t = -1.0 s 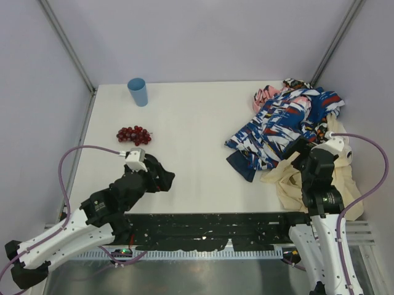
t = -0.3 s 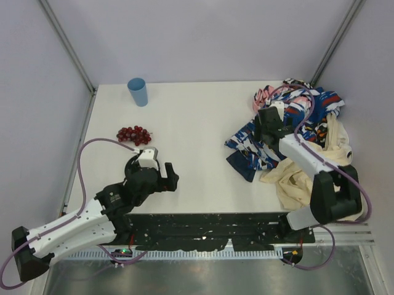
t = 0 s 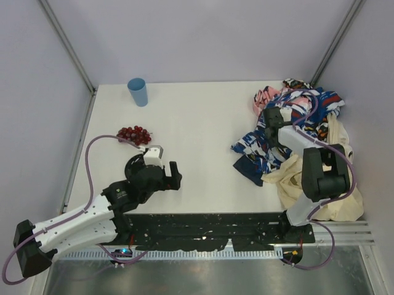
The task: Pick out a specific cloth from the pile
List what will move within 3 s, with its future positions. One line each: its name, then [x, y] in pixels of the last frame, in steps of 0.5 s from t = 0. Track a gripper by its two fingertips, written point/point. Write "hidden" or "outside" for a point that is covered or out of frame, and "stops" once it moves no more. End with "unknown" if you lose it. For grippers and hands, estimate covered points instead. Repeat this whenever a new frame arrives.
blue, red and white patterned cloth: [286, 127] [292, 126] [294, 123] [297, 121] [297, 119] [298, 121] [284, 127]
pink patterned cloth: [268, 100] [263, 107] [264, 105] [266, 103] [267, 102] [269, 101] [263, 105]
dark navy cloth: [250, 168] [263, 163] [262, 155] [269, 153] [273, 152] [275, 151] [272, 158]
left gripper: [173, 162]/[180, 178] [205, 150]/[211, 168] [248, 146]/[252, 166] [271, 144]/[273, 163] [273, 145]/[274, 161] [248, 144]/[247, 160] [235, 137]/[239, 156]
right gripper: [267, 139]/[276, 145] [299, 137]/[303, 150] [304, 134]/[307, 144] [306, 131]/[310, 142] [306, 128]/[311, 140] [309, 131]/[314, 142] [309, 123]/[316, 133]

